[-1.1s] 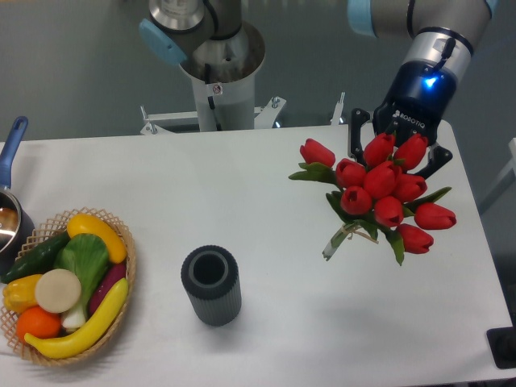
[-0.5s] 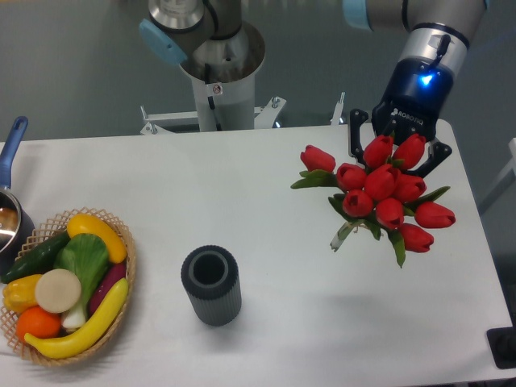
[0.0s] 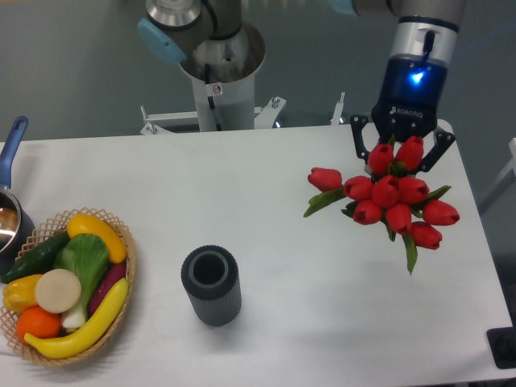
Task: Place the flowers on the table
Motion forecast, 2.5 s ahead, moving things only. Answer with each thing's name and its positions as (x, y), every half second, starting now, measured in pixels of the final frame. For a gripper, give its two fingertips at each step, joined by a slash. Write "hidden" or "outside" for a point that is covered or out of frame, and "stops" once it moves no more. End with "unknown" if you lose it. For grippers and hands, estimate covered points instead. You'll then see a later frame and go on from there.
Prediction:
red tulip bouquet: (390, 198) (360, 225) (342, 252) (329, 271) (322, 282) (322, 282)
gripper: (401, 195)/(373, 190) (375, 215)/(351, 210) (359, 237)/(341, 230) (348, 260)/(332, 252) (369, 271)/(326, 251) (413, 257)/(365, 238)

